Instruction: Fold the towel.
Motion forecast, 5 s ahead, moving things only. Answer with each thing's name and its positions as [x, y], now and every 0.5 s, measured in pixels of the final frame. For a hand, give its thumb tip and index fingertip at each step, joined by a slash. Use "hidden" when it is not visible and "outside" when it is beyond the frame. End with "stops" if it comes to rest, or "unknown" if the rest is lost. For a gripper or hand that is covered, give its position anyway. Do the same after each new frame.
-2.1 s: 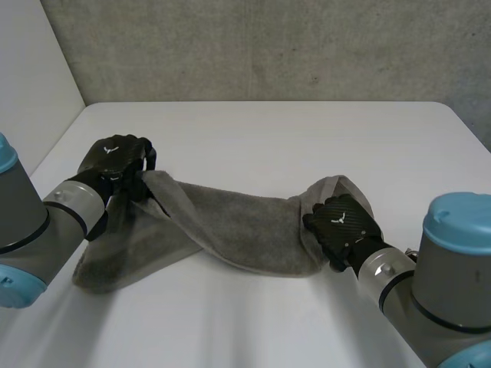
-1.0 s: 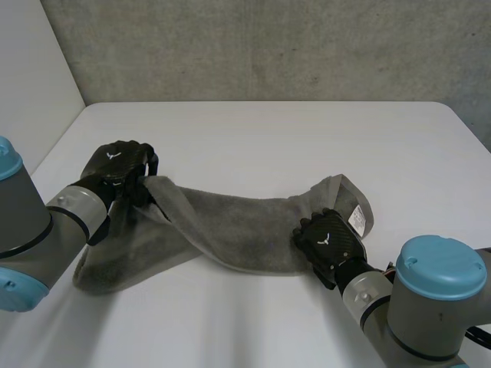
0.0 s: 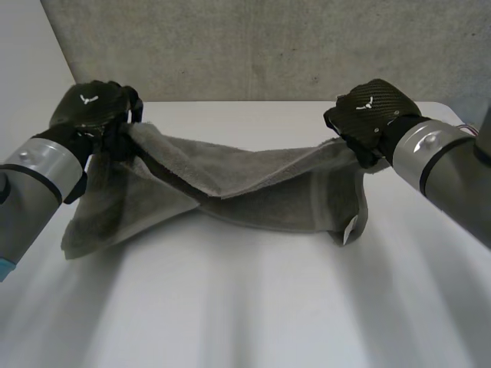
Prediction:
grey towel: [217, 188] [222, 106] [228, 177] [229, 197] [229, 203] [229, 204] [229, 203] [229, 205] [229, 205] [229, 201] [236, 181]
left robot hand: [127, 150]/[136, 125] [120, 67]/[125, 42] [127, 186]/[140, 164] [136, 215]/[151, 194] [127, 258]/[139, 219] [129, 266]/[135, 229] [127, 240]/[133, 214] [118, 232]/[127, 200] [138, 255]/[149, 220] [132, 251]/[138, 219] [104, 192]/[108, 162]
right robot hand: [357, 156]/[331, 127] [362, 40]/[350, 8] [370, 168]/[352, 138] [374, 208]/[356, 180] [374, 220]/[356, 193] [373, 229]/[354, 200] [373, 228]/[354, 199] [374, 221]/[356, 192] [374, 224]/[355, 195] [376, 223]/[357, 194] [395, 171]/[376, 142]

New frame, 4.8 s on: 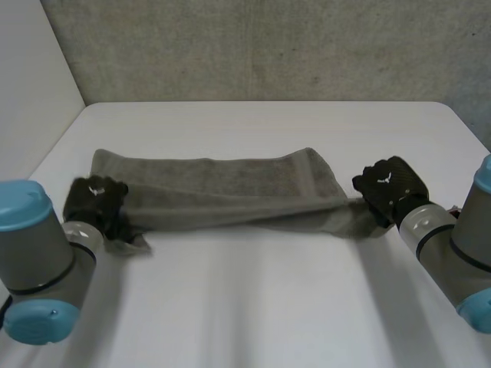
grey towel: [229, 197] [247, 157] [250, 187] [252, 198] [246, 134] [234, 169] [242, 194] [242, 204] [241, 213] [239, 212] [237, 207]
left robot hand: [121, 235]/[123, 207] [77, 127]/[87, 94] [91, 183]/[105, 155] [99, 213]/[115, 188] [86, 135]/[96, 107] [85, 193]/[98, 167] [99, 245]/[115, 221] [101, 229]/[117, 208] [103, 213]/[119, 194] [108, 211]/[127, 174] [114, 213]/[136, 152]
right robot hand: [377, 220]/[359, 192] [420, 98]/[402, 67] [402, 132]/[384, 105] [389, 148]/[372, 121] [398, 94]/[382, 58] [387, 168]/[370, 141] [394, 209]/[375, 183] [391, 206]/[373, 184] [388, 203]/[370, 186] [392, 214]/[369, 183] [397, 228]/[368, 179]

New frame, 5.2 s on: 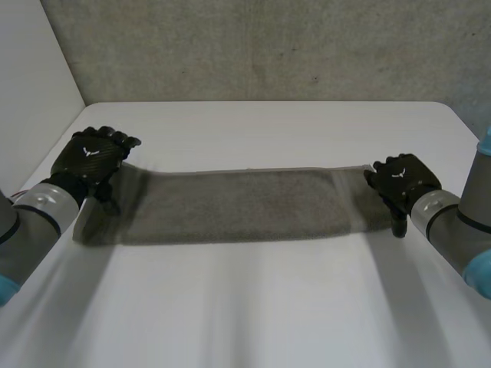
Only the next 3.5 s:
grey towel: [236, 205] [236, 205] [270, 209] [301, 215] [278, 215] [274, 216] [263, 219] [257, 221]
left robot hand: [117, 213]/[140, 143] [103, 228]/[124, 156] [103, 210]/[123, 134] [121, 179]/[139, 96] [169, 186]/[189, 106] [190, 193]/[213, 114] [179, 182]/[198, 100] [172, 176]/[189, 91]
right robot hand: [399, 234]/[367, 178] [387, 222]/[364, 186] [394, 189]/[379, 162] [345, 175]/[317, 139] [299, 236]/[260, 195] [333, 249]/[310, 215] [273, 249]/[246, 204] [236, 250]/[208, 198]

